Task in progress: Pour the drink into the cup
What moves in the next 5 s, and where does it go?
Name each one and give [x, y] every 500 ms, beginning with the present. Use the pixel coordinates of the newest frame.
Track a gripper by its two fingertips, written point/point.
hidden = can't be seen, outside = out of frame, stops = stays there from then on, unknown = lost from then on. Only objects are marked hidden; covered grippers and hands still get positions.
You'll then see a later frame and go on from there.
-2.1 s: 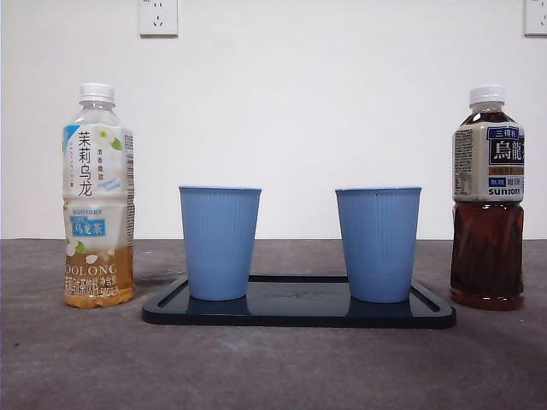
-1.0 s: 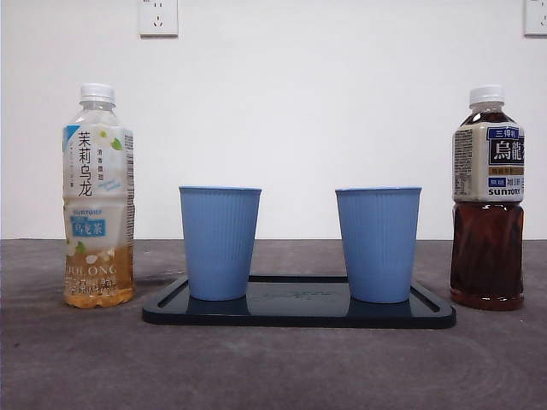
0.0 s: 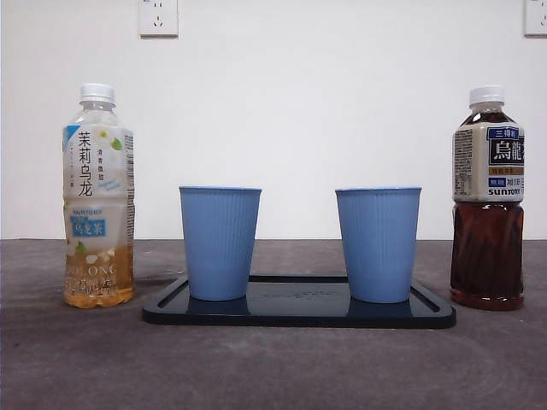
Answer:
dark oolong tea bottle: [487, 200] [487, 200] [487, 200] [487, 200] [487, 200] [487, 200] [491, 199] [502, 197] [521, 101] [518, 124] [495, 127]
right gripper: outside outside outside outside [468, 132]/[544, 154] [441, 180]/[524, 193] [442, 203]/[517, 213] [464, 209]/[525, 214] [511, 126]/[545, 109] [540, 152]/[545, 128] [521, 157]/[526, 133]

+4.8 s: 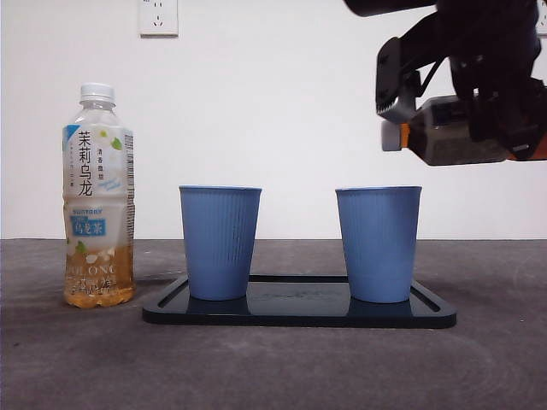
dark oolong tea bottle: [496, 129] [494, 124] [491, 119] [522, 43] [506, 132] [496, 185] [490, 200] [487, 200] stops
right gripper: [521, 159]/[526, 135] [521, 153]/[524, 130] [505, 151]/[517, 129] [490, 58]/[545, 44] [469, 151]/[530, 154] [460, 199]/[519, 201] [453, 212]/[517, 213] [446, 171]/[519, 175] [450, 128]/[529, 138] [482, 41]/[545, 57] outside

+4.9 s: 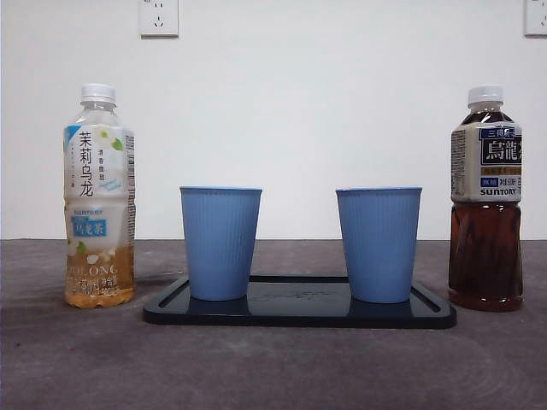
white-labelled jasmine tea bottle: [98, 199] [98, 199] [98, 199] [98, 199] [98, 199] [93, 191] [65, 140] [59, 112] [81, 135] [88, 146] [87, 146]
left gripper: outside outside [88, 91]/[11, 128] [128, 150]/[52, 178] [146, 196]/[76, 213] [130, 197]/[77, 206] [100, 153]/[51, 156] [83, 136]/[50, 125] [90, 166]/[73, 144] [87, 179]/[81, 156] [83, 180]/[80, 157]

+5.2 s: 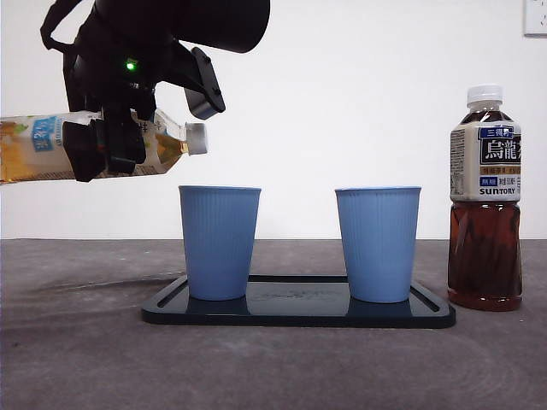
white-labelled jasmine tea bottle: [86, 146] [86, 146] [85, 137] [83, 98] [77, 45] [77, 112] [96, 179] [104, 196] stops
left gripper: [83, 180]/[79, 157] [81, 180]/[79, 157] [85, 171]/[78, 149] [103, 124]/[69, 104] [113, 62]/[61, 50] [115, 127]/[60, 127] [133, 190]/[77, 195] [142, 198]/[83, 207] [141, 158]/[67, 174] [118, 105]/[36, 127] outside

